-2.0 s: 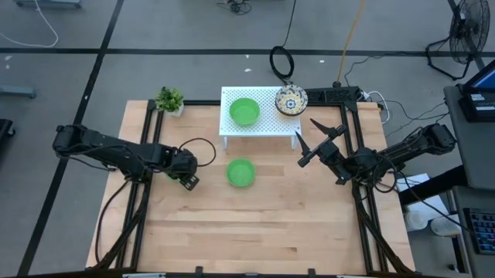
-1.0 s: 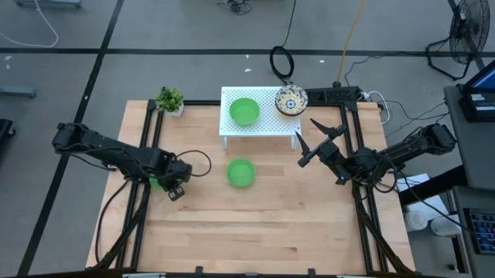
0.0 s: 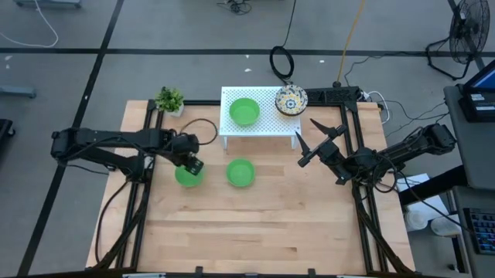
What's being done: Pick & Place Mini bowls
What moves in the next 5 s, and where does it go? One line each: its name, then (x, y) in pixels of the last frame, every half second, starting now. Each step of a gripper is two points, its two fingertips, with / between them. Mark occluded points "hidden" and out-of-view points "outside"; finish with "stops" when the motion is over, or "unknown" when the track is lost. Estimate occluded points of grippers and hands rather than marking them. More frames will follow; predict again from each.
green mini bowl: (189, 174) (189, 174) (189, 174) (200, 162) (216, 137) (233, 109) (236, 108) (239, 107) (242, 106) stops
robot's left gripper: (190, 163)/(196, 166) (171, 165)/(176, 167) (175, 170)/(177, 171) (192, 159)/(192, 159) (199, 113)/(199, 113) (222, 100)/(222, 100) (228, 96)/(228, 97) (229, 97)/(233, 98) (226, 86)/(233, 90) (230, 96)/(236, 102) (229, 95)/(233, 97)

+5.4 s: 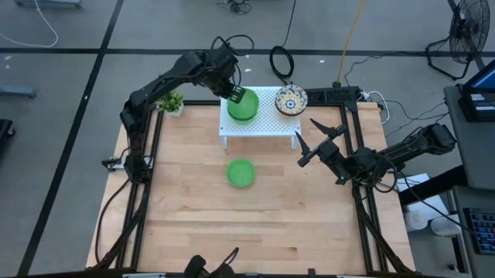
green mini bowl: (241, 172) (241, 172) (241, 172) (241, 172) (241, 172) (241, 172) (241, 172) (241, 172) (238, 168) (236, 163) (233, 158)
robot's left gripper: (231, 95)/(231, 95) (228, 98)/(228, 98) (231, 99)/(231, 99) (227, 96)/(232, 98) (237, 124)/(239, 130) (238, 188)/(236, 196) (237, 180)/(236, 187) (233, 182)/(232, 188) (232, 183)/(231, 189) (232, 182)/(231, 189) (227, 175)/(227, 176)

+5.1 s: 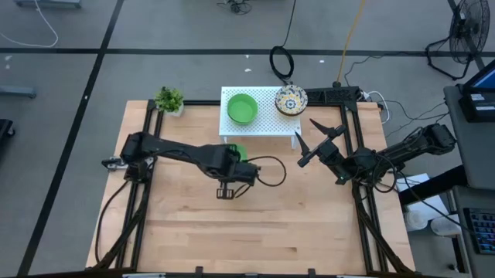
green mini bowl: (233, 157) (236, 140) (239, 123) (242, 106) (243, 108) (242, 107) (241, 105) (241, 106) (238, 107) (235, 108) (234, 110)
robot's left gripper: (229, 172)/(229, 172) (237, 126)/(237, 126) (243, 108)/(243, 109) (243, 110)/(243, 111) (243, 115)/(244, 116) (242, 114)/(243, 116) (236, 106)/(240, 115) (240, 113)/(240, 114) (239, 113)/(239, 113) (233, 115)/(233, 115) (235, 120)/(235, 120)

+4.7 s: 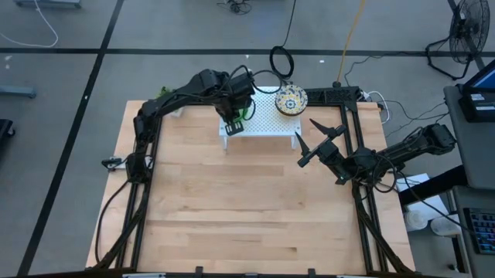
robot's left gripper: (234, 116)/(234, 116) (239, 120)/(239, 122) (246, 122)/(246, 123) (242, 111)/(243, 116) (235, 110)/(235, 115) (206, 129)/(207, 134) (194, 140)/(195, 144) (190, 146)/(190, 150) (190, 147)/(190, 151) (188, 143)/(188, 147) (188, 143)/(188, 147)
robot's right gripper: (296, 131)/(309, 120) (296, 131)/(309, 120) (296, 131)/(309, 120) (296, 131)/(309, 120) (309, 128)/(323, 118) (302, 139)/(315, 127) (286, 187)/(284, 171) (308, 172)/(308, 157) (309, 180)/(307, 167) (308, 179)/(307, 173) (308, 179)/(307, 173)

